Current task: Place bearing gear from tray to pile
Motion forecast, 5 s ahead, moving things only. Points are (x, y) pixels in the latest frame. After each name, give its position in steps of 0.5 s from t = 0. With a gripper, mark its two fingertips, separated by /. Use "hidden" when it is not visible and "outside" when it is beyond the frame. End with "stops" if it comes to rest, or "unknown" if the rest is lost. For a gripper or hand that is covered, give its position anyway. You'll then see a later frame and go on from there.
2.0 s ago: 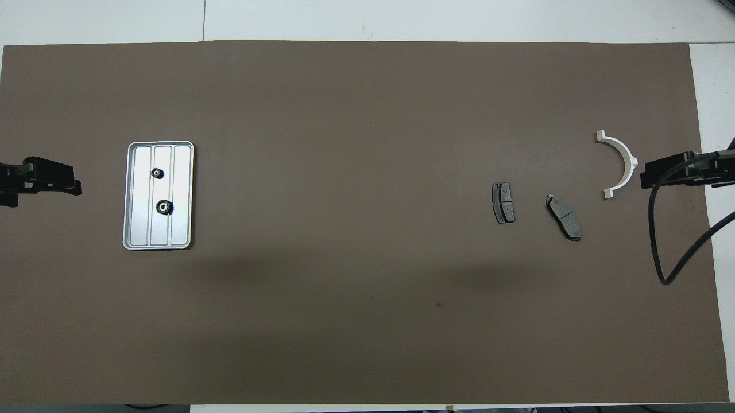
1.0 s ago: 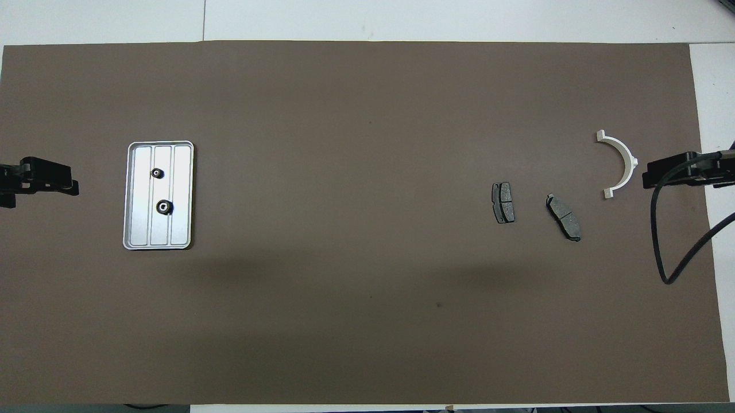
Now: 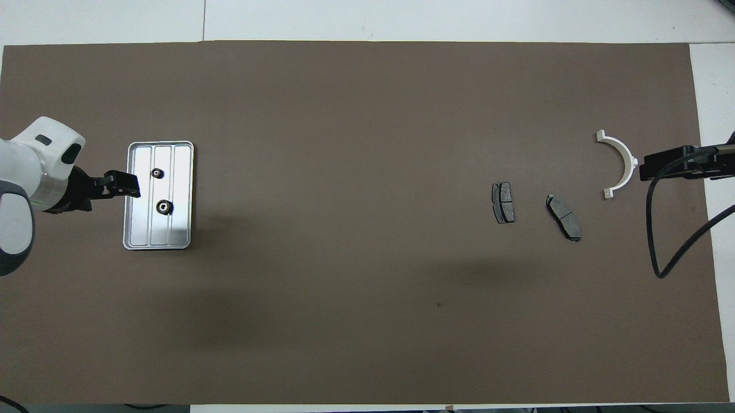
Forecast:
larger black bearing gear: (164, 208) (164, 208) (164, 208) (164, 208) (164, 208) (164, 208) (158, 201) (165, 182) (246, 169) hidden hidden
robot's left gripper: (132, 190)/(86, 203) (168, 203)/(127, 216) (175, 204)/(141, 213) (171, 203)/(142, 211) (172, 202)/(143, 209) (171, 203)/(148, 209) (167, 202)/(152, 206) (174, 178)/(158, 183) (257, 164)/(242, 172) (357, 175)/(343, 183) (381, 192)/(369, 200)
robot's right gripper: (713, 171)/(646, 172) (710, 176)/(645, 176) (708, 182)/(645, 182) (720, 181)/(657, 181) (728, 179)/(665, 180) (724, 175)/(662, 176) (722, 175)/(660, 177) (724, 173)/(662, 175) (721, 161)/(659, 163) (693, 154)/(637, 157) (682, 145)/(629, 150)

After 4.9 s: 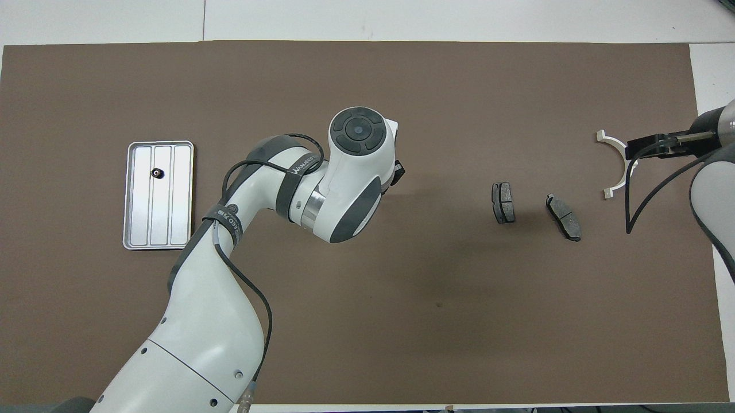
robot's left gripper: (379, 188)/(366, 196) (380, 192)/(367, 200) (379, 196)/(367, 204) (382, 194)/(352, 212) (318, 166)/(282, 190) (194, 171)/(154, 187) (167, 170)/(134, 178) (157, 168)/(132, 175) (160, 168)/(136, 174) (161, 167)/(140, 172) (158, 169)/(148, 171)
robot's right gripper: (685, 148)/(631, 152) (668, 141)/(617, 146) (652, 140)/(603, 146) (645, 140)/(596, 146) (597, 129)/(550, 134) (476, 150)/(430, 152) (418, 191)/(374, 193) (395, 206)/(354, 209) (395, 203)/(356, 205) stops

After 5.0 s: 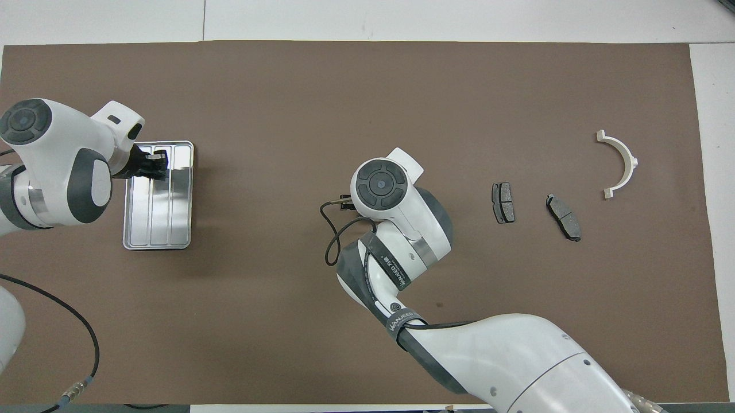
smaller black bearing gear: (157, 173) (177, 163) (240, 164) (308, 177) hidden hidden hidden (369, 193) (369, 193) (369, 193) hidden
robot's left gripper: (158, 169)/(148, 171) (180, 158)/(170, 162) (241, 159)/(232, 164) (328, 174)/(319, 180) (370, 183)/(361, 189) (369, 185)/(361, 191) (372, 183)/(359, 193) (361, 159)/(332, 184) (273, 122)/(238, 157) (149, 126)/(102, 161) (103, 171)/(49, 201)
robot's right gripper: (396, 201)/(357, 203) (387, 201)/(366, 203) (402, 179)/(387, 181) (564, 103)/(548, 109) (591, 121)/(577, 128) (570, 141)/(556, 146) (566, 148)/(552, 152) (566, 151)/(551, 154) (568, 134)/(527, 141) (483, 139)/(436, 142) (412, 183)/(367, 186)

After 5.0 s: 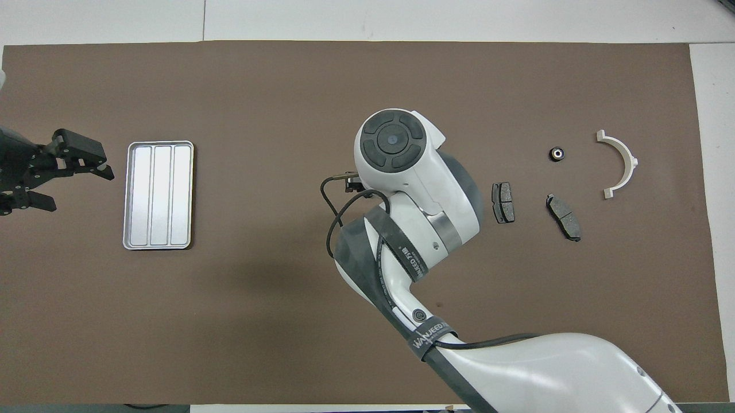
robot's left gripper: (103, 172)/(49, 201) (100, 184)/(44, 208) (88, 180)/(28, 196) (97, 185)/(39, 200) (102, 186)/(43, 199) (102, 186)/(42, 199) (99, 185)/(39, 199) (107, 185)/(48, 198) stops
robot's right gripper: (412, 184)/(366, 186) (390, 194)/(349, 196) (394, 190)/(357, 191) (392, 191)/(355, 192) (391, 192)/(355, 193) (379, 191)/(369, 192) (440, 149)/(430, 151) (541, 135)/(531, 138) (527, 152)/(518, 155) (529, 156)/(513, 161) (553, 133)/(510, 141)

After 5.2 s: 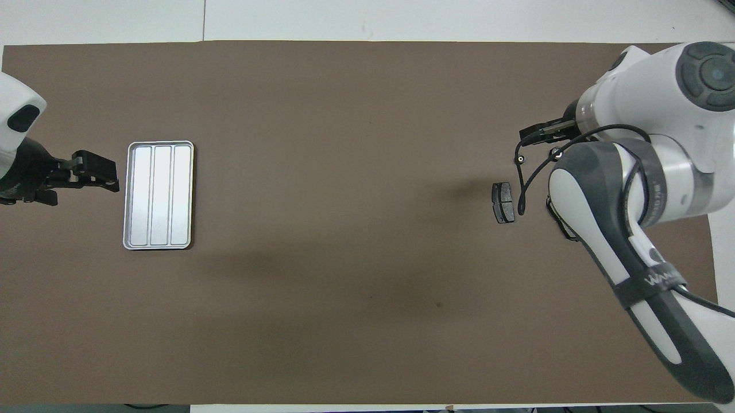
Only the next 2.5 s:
robot's right gripper: (576, 129)/(529, 138) (663, 137)/(598, 150) (709, 161)/(641, 169) outside/(672, 177) (726, 174)/(661, 176) (718, 174)/(654, 177)

